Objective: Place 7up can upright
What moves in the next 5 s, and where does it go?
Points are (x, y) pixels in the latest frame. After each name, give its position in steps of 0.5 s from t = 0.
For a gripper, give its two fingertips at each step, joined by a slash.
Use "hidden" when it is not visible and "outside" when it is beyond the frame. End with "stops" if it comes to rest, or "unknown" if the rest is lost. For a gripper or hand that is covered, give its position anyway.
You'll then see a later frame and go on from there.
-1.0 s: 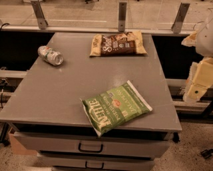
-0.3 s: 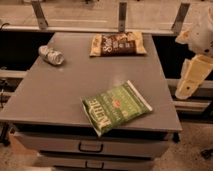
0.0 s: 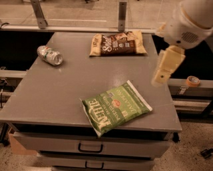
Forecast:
robot gripper with yellow fingers: (156, 85)/(155, 33) (124, 70)/(129, 26) (107, 62)/(114, 23) (89, 61)/(98, 24) (60, 59)/(72, 26) (39, 58)/(53, 30) (30, 61)/(48, 37) (31, 66)/(54, 43) (36, 69)/(56, 49) (40, 66)/(54, 51) (44, 63)/(53, 52)

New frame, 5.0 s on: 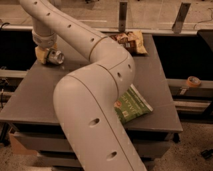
silver and green 7up can: (51, 55) (51, 45) (52, 34) (54, 27) (62, 27) (76, 30) (80, 32) (81, 37) (86, 45) (91, 53) (93, 57)
robot gripper with yellow fingers: (44, 63)/(53, 52) (41, 52)/(50, 40) (38, 40)/(47, 28) (40, 32)/(48, 21) (48, 31)/(56, 20) (63, 34)/(71, 21) (68, 37)/(75, 23) (69, 41)/(76, 27) (76, 50)/(82, 35) (81, 57)/(86, 42) (86, 65)/(90, 46)

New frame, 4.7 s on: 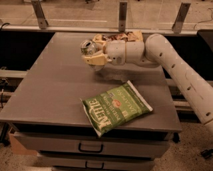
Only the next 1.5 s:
silver and green 7up can: (93, 55) (93, 58) (94, 62) (94, 64)
robot gripper with yellow fingers: (83, 59)/(88, 44) (87, 67)/(91, 47) (92, 75)/(94, 50) (95, 80)/(96, 52)

